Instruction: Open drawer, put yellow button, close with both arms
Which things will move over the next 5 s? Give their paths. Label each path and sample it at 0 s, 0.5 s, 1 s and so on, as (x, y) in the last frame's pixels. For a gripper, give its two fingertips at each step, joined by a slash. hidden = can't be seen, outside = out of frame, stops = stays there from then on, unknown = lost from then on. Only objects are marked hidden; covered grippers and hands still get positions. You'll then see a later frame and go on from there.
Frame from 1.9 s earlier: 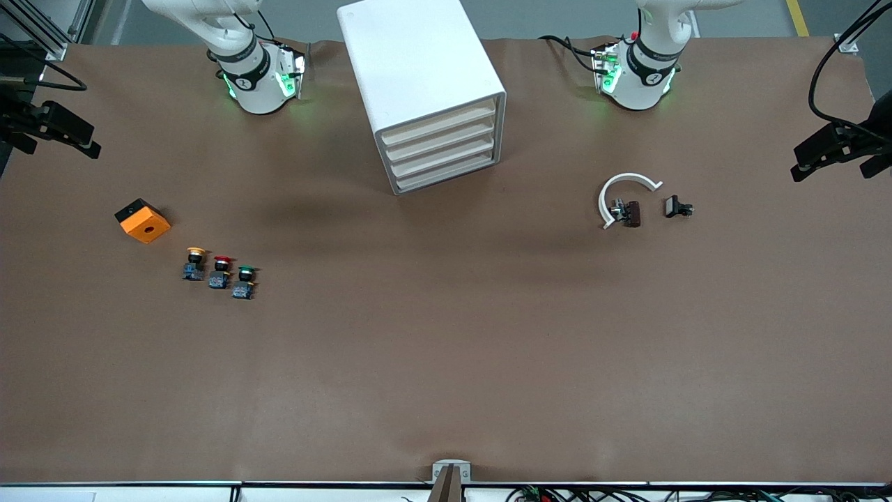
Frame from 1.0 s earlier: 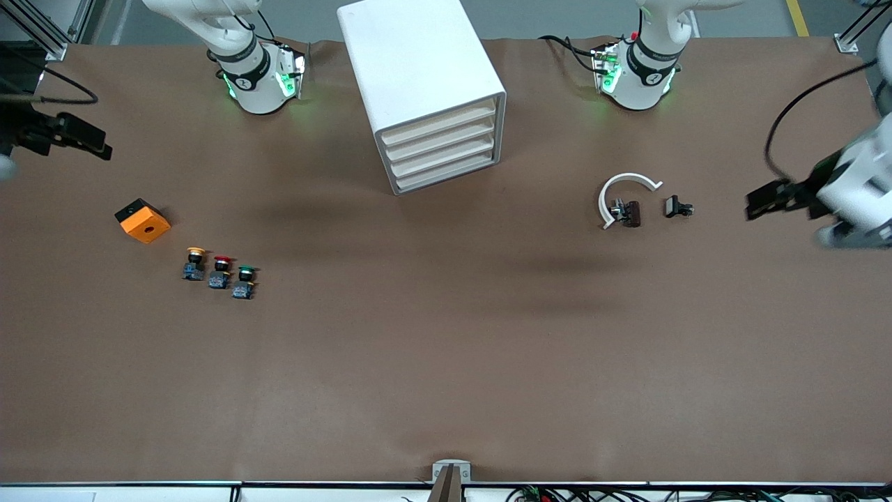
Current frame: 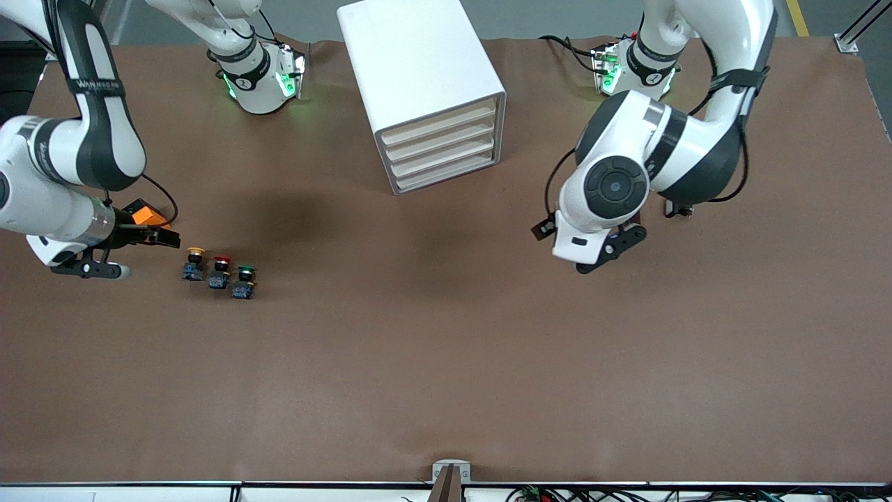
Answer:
yellow push button: (194, 264) (194, 264) (194, 264) (189, 264) (183, 264) (177, 264) (182, 257) (214, 244) (249, 234) stops
white cabinet drawer: (424, 75) (424, 75) (424, 75) (424, 75) (424, 75) (424, 75) (424, 75) (424, 75) (424, 75) (424, 75) (434, 101)
robot's left gripper: (548, 228)/(587, 204) (495, 210)/(520, 174) (472, 223)/(479, 182) (463, 218)/(460, 180) (455, 189)/(453, 152) (449, 169)/(448, 134) (444, 157)/(443, 128) (441, 154)/(440, 127) (436, 143)/(436, 121) (434, 128)/(433, 122) (442, 145)/(442, 140)
robot's right gripper: (135, 240)/(175, 243) (149, 267)/(186, 267) (161, 270)/(196, 270) (173, 268)/(202, 267) (186, 268)/(198, 267) (174, 269)/(187, 268) (149, 268)/(165, 266) (212, 248)/(230, 250) (244, 237)/(261, 241) stops

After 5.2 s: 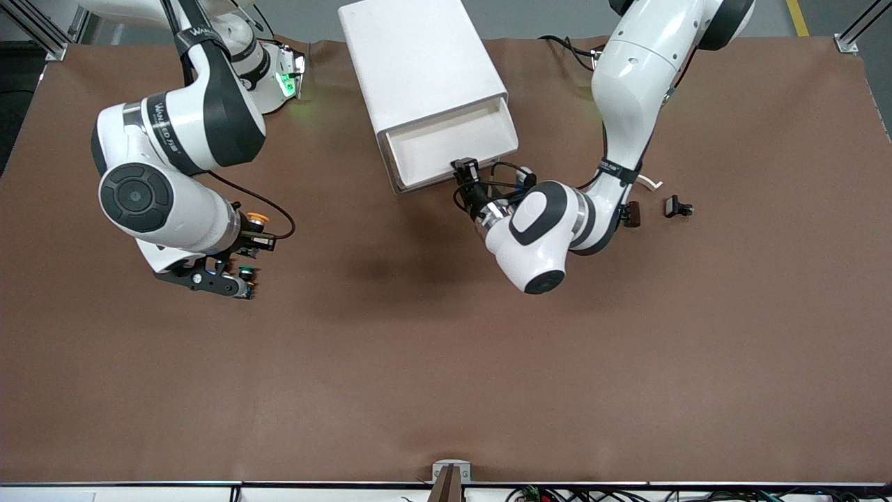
yellow push button: (252, 233) (279, 225) (329, 209) (386, 191) (443, 173) (454, 169) stops
white cabinet drawer: (443, 124) (445, 134) (448, 140) (450, 144) stops
robot's left gripper: (453, 166)/(453, 161) (454, 180)/(453, 175) (464, 216)/(460, 188) (506, 249)/(506, 204) (556, 259)/(582, 219) (641, 256)/(688, 227) (698, 237)/(750, 210) (768, 216)/(827, 201) (786, 202)/(845, 191) (798, 201)/(858, 189) (796, 198)/(855, 187)
robot's right gripper: (244, 238)/(261, 242) (260, 233)/(276, 238) (333, 200)/(346, 209) (399, 167)/(409, 179) (445, 166)/(454, 179) (448, 173)/(456, 185) (446, 169)/(452, 182) (451, 163)/(459, 177) (445, 154)/(463, 186) (420, 146)/(439, 186) (335, 113)/(366, 150)

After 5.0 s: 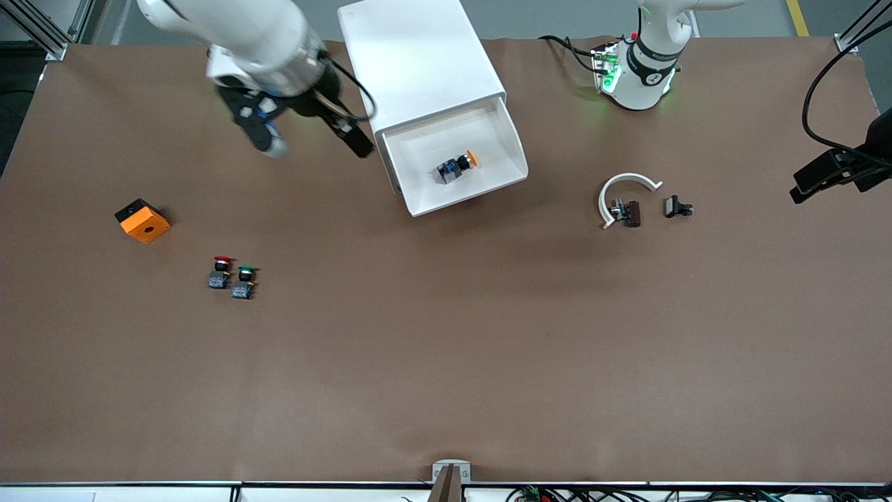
yellow push button: (457, 166) (457, 166) (457, 166) (457, 166) (455, 164) (453, 161) (441, 133) hidden hidden hidden hidden
white cabinet drawer: (453, 149) (453, 149) (453, 149) (453, 149) (451, 146) (449, 142) (437, 112) (427, 84) (424, 77) stops
robot's left gripper: (796, 199)/(855, 187) (775, 197)/(834, 188) (641, 233)/(692, 226) (509, 242)/(553, 236) (470, 222)/(511, 214) (453, 201)/(493, 194) (442, 174)/(480, 169) (430, 155)/(468, 152) (427, 150)/(465, 147) (435, 173)/(474, 171) (521, 250)/(565, 238)
robot's right gripper: (337, 113)/(368, 151) (249, 118)/(291, 144) (185, 150)/(236, 165) (122, 178)/(172, 187) (103, 200)/(152, 207) (106, 191)/(156, 197) (85, 188)/(135, 194) (78, 182)/(129, 188) (74, 171)/(127, 177) (70, 169)/(123, 175) (56, 163)/(108, 171)

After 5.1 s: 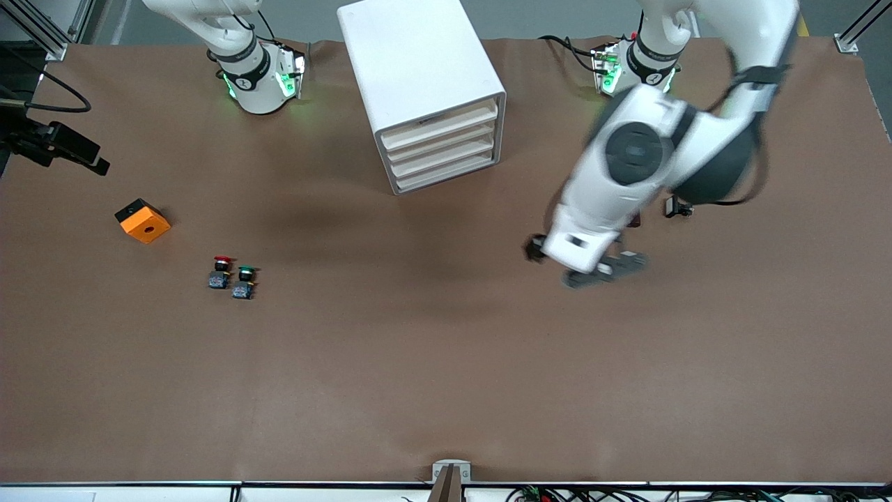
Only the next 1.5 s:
robot's left gripper: (540, 259)/(585, 247) (680, 285)/(730, 272) (756, 246)/(814, 233) (766, 190)/(825, 179)

